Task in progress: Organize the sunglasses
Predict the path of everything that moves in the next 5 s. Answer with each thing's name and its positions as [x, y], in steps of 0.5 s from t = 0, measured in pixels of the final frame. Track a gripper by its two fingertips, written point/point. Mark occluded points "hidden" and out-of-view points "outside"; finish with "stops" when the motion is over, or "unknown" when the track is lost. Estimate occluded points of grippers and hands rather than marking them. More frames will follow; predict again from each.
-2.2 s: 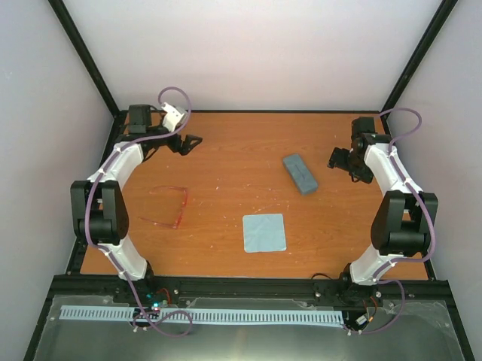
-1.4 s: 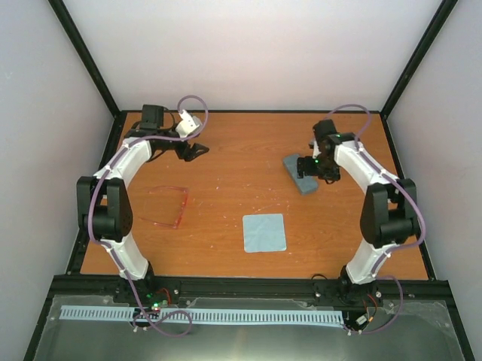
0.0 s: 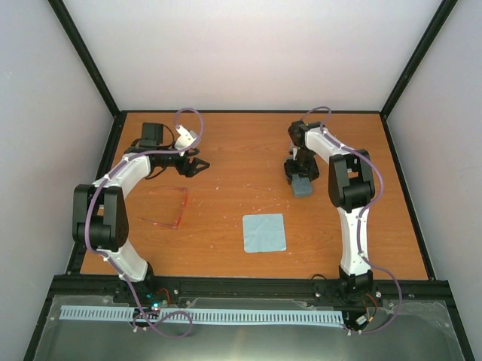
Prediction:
grey glasses case with green lining: [300, 176] [280, 174] [270, 172] [273, 174] [267, 173] [251, 170] [253, 170] [253, 170] [253, 170] [253, 170] [262, 163]
robot's left gripper: [199, 152]/[209, 165] [200, 151]/[210, 164] [200, 147]/[210, 161] [218, 145]/[226, 158] [227, 150]/[237, 162] [227, 157]/[239, 170] [236, 162]/[250, 178] [241, 160]/[255, 174] [242, 166]/[255, 179] [242, 171]/[254, 183] [244, 172]/[253, 182]
robot's right gripper: [289, 184]/[307, 183] [272, 176]/[290, 183] [255, 174]/[278, 182] [291, 168]/[299, 172] [280, 180]/[286, 182] [259, 181]/[266, 183] [283, 173]/[297, 180] [292, 171]/[306, 178] stops

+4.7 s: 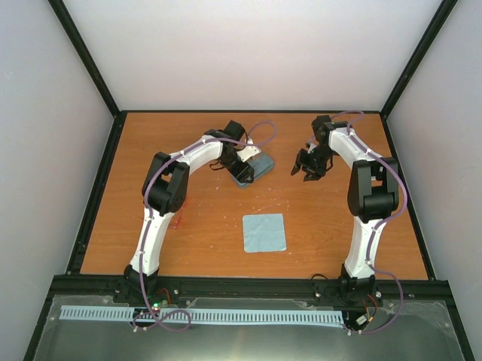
grey glasses case with green lining: [253, 170] [267, 158] [276, 141] [280, 134] [283, 133] stops
robot's left gripper: [242, 172]/[252, 182] [251, 169]/[260, 177] [271, 144]/[268, 146] [275, 145]/[271, 145] [281, 142]/[276, 142] [283, 142]/[276, 142] [282, 146]/[276, 149] [282, 149]/[279, 152] [284, 145]/[279, 146] [285, 144]/[279, 145] [283, 147]/[275, 147]
robot's right gripper: [292, 175]/[303, 180] [286, 163]/[304, 171] [288, 134]/[300, 139] [289, 126]/[295, 129] [284, 127]/[290, 130] [285, 127]/[289, 129] [285, 131]/[289, 134] [282, 133]/[287, 135] [283, 131]/[289, 134] [284, 131]/[289, 133] [284, 136]/[289, 137]

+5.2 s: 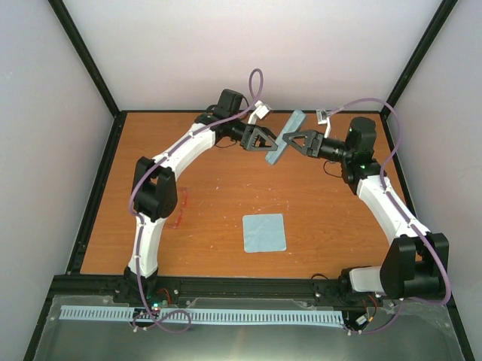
grey glasses case with green lining: [285, 137] [288, 143] [290, 144] [282, 149] [279, 147] [279, 142] [281, 140] [281, 139] [280, 137] [282, 141] [285, 148]
robot's left gripper: [282, 147]/[275, 149] [280, 151]/[276, 153] [280, 151]/[276, 153] [271, 142]/[270, 146] [260, 143]/[265, 147] [257, 132]/[256, 136] [262, 141]/[261, 144] [266, 146]/[263, 148] [268, 149]/[266, 150] [270, 151]/[270, 152] [263, 147]/[264, 150]
robot's right gripper: [284, 136]/[289, 139] [285, 143]/[291, 146] [286, 145]/[293, 148] [289, 150]/[295, 154] [285, 154]/[289, 153] [284, 147]/[289, 148] [284, 143]/[289, 144] [284, 142]/[290, 143] [283, 141]/[289, 142] [283, 140]/[289, 142] [318, 151]/[332, 158]

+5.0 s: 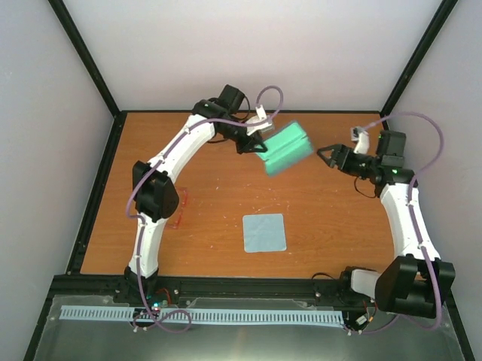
grey glasses case with green lining: [285, 148] [272, 153] [259, 158] [251, 161] stops
robot's left gripper: [264, 147]/[265, 150] [236, 144]/[236, 148] [238, 152]/[238, 155] [239, 146]/[239, 160] [236, 125]/[242, 144] [240, 168]/[245, 176] [238, 191]/[243, 197] [238, 191]/[243, 197] [237, 192]/[242, 198] [237, 199]/[241, 204] [244, 214]/[247, 220]
robot's right gripper: [317, 151]/[331, 157] [323, 156]/[338, 167] [322, 156]/[336, 167] [321, 157]/[334, 168] [317, 167]/[331, 173] [291, 205]/[304, 205] [281, 214]/[293, 213] [277, 215]/[287, 214] [277, 217]/[281, 216] stops

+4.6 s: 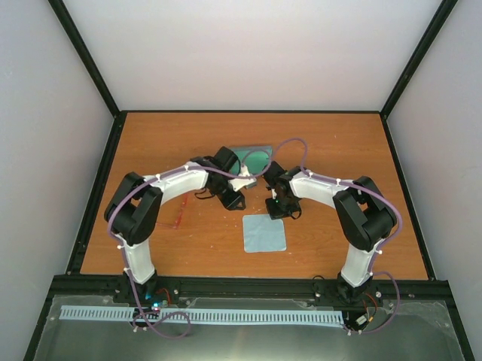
light blue cleaning cloth: [264, 233] [264, 233] [264, 233] [265, 233] [264, 226] [262, 212] [261, 208] [261, 212] [260, 215] stops
robot's left gripper: [241, 203]/[245, 209] [242, 214]/[245, 221] [243, 214]/[246, 220] [247, 220]/[248, 220] [247, 216]/[247, 216] [246, 192]/[246, 192] [247, 194]/[247, 194] [246, 201]/[246, 201] [245, 210]/[245, 210] [242, 213]/[242, 213] [240, 214]/[241, 217]
robot's right gripper: [278, 216]/[279, 216] [278, 216]/[279, 216] [278, 216]/[279, 216] [279, 217]/[280, 217] [282, 215]/[282, 215] [279, 195]/[279, 195] [277, 198]/[278, 197] [277, 206]/[278, 206] [275, 213]/[275, 213] [273, 218]/[276, 218] [271, 221]/[274, 221]

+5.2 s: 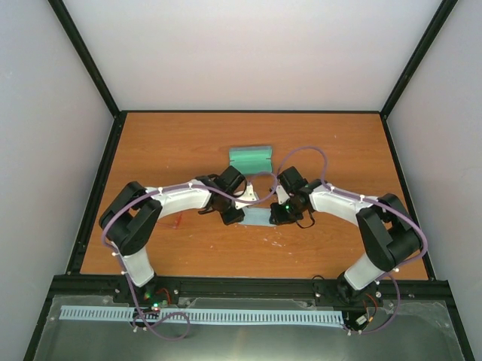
light blue cleaning cloth: [257, 217] [257, 217] [257, 217] [257, 217] [257, 217] [257, 217] [257, 217] [257, 215] [256, 208] [252, 196] [251, 184]
robot's left gripper: [238, 212]/[242, 221] [235, 204]/[240, 213] [232, 200]/[238, 207] [232, 200]/[238, 207] [232, 202]/[238, 208] [234, 206]/[239, 212] [237, 207]/[240, 212] [240, 212]/[241, 212] [238, 205]/[238, 205] [234, 193]/[234, 193] [233, 177]/[233, 177]
robot's right gripper: [271, 221]/[275, 221] [275, 209]/[287, 207] [275, 213]/[286, 212] [273, 212]/[282, 211] [275, 212]/[275, 212] [275, 212]/[275, 212] [275, 212]/[275, 212] [275, 212]/[275, 212] [274, 205]/[274, 205] [269, 191]/[269, 191] [270, 180]/[270, 180]

